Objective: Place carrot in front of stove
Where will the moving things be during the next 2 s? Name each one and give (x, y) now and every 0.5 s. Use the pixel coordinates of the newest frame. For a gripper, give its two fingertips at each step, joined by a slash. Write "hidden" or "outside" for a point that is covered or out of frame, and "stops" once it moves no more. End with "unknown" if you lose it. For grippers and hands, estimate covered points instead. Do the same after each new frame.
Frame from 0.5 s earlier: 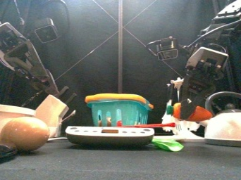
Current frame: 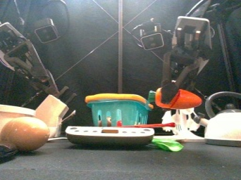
orange toy carrot: (176, 99) (155, 91) (138, 100) (138, 117) (137, 129)
left gripper: (47, 81)/(57, 95) (47, 81)/(57, 95) (46, 81)/(56, 95) (43, 79)/(54, 95) (38, 78)/(50, 93)
right gripper: (165, 103)/(179, 105) (136, 95)/(155, 101) (117, 104)/(141, 116) (116, 126)/(148, 135) (118, 139)/(150, 145)

